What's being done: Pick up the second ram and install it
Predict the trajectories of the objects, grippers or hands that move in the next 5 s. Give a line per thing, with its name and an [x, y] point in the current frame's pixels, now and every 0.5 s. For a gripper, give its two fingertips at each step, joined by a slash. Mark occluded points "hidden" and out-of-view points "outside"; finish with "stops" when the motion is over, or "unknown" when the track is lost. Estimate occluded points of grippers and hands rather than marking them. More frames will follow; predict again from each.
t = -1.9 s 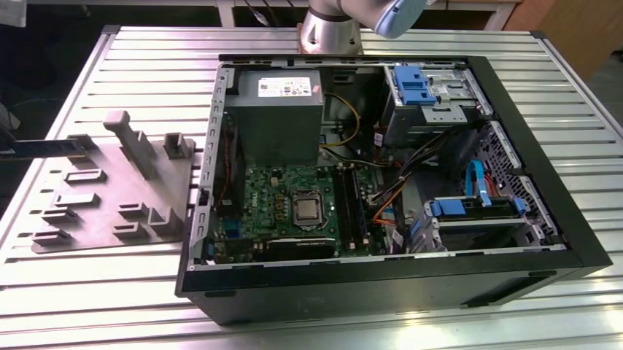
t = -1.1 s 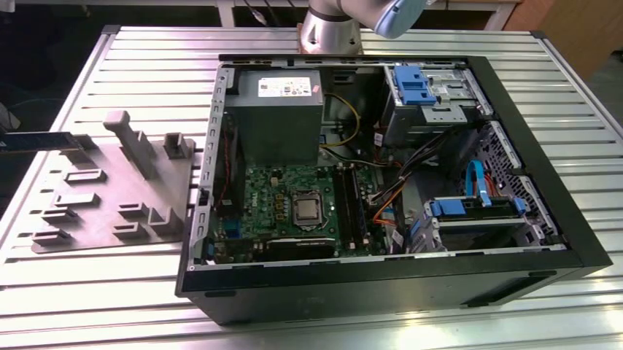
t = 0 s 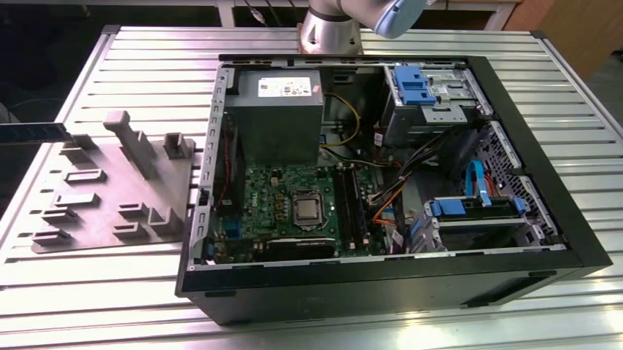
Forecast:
blue RAM stick: [0, 134] [11, 134] [22, 133] [36, 133] [56, 133] [75, 132] [93, 131] [107, 131] [121, 131] [134, 131] [146, 130]
black two-finger gripper: outside outside outside [19, 131]/[21, 127] [39, 131]/[42, 127] [59, 130]/[62, 126] [77, 129]/[80, 125] [91, 129]/[93, 125] [105, 129]/[107, 125] [118, 129]/[120, 125] [131, 128]/[133, 124]

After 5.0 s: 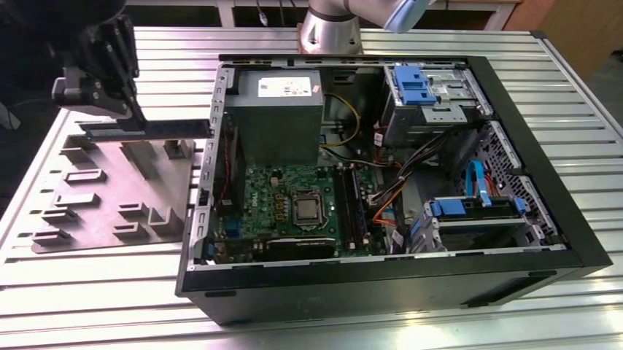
blue RAM stick: [146, 130] [158, 130] [171, 130] [186, 129] [199, 129] [212, 129] [225, 128] [238, 128] [253, 128] [269, 127] [283, 127]
black two-finger gripper: [131, 128]/[133, 124] [143, 128]/[145, 124] [157, 128]/[159, 124] [172, 128]/[174, 124] [186, 128]/[187, 124] [199, 128]/[200, 124] [212, 127]/[213, 123] [226, 127]/[227, 123] [242, 127]/[243, 123] [259, 126]/[260, 122] [274, 126]/[274, 122]

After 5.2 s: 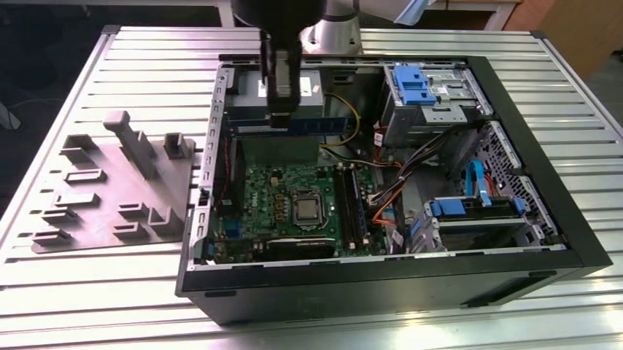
blue RAM stick: [289, 127] [305, 127] [318, 127] [320, 129] [322, 131] [323, 134] [322, 139] [322, 144] [322, 149] [321, 153] [321, 157]
black two-finger gripper: [279, 126]/[279, 122] [296, 126]/[296, 122] [309, 126]/[309, 122] [312, 128]/[312, 124] [314, 130]/[314, 126] [315, 133]/[315, 129] [315, 138]/[315, 134] [314, 143]/[314, 139] [314, 148]/[314, 144] [313, 152]/[313, 149] [313, 157]/[313, 153]

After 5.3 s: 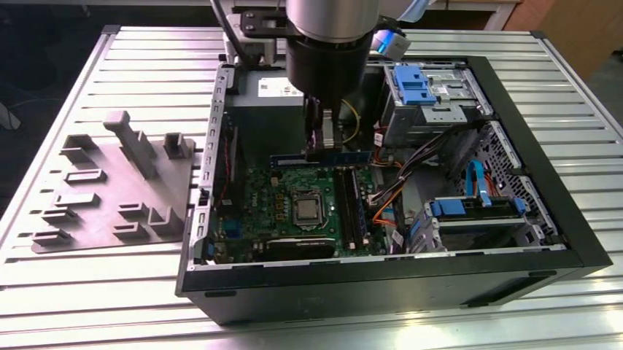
blue RAM stick: [320, 159] [320, 163] [319, 166] [319, 169] [318, 171] stops
black two-finger gripper: [312, 159]/[312, 156] [312, 163]/[312, 159] [312, 166]/[312, 162] [312, 169]/[312, 165] stops

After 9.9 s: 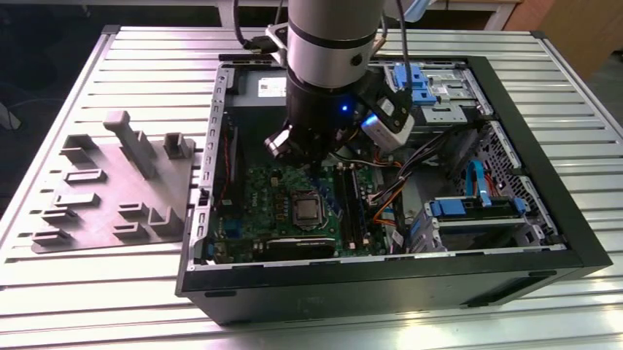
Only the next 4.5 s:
blue RAM stick: [316, 183] [316, 183] [315, 184] [315, 184] [314, 184] [314, 185] [314, 185] [322, 185] [334, 185] [343, 185]
black two-finger gripper: [311, 173]/[314, 171] [311, 173]/[315, 172] [311, 173]/[315, 172] [311, 173]/[315, 172] [311, 173]/[315, 173] [311, 173]/[315, 173] [311, 173]/[316, 173] [319, 173]/[324, 173] [331, 173]/[336, 173] [340, 173]/[345, 173]

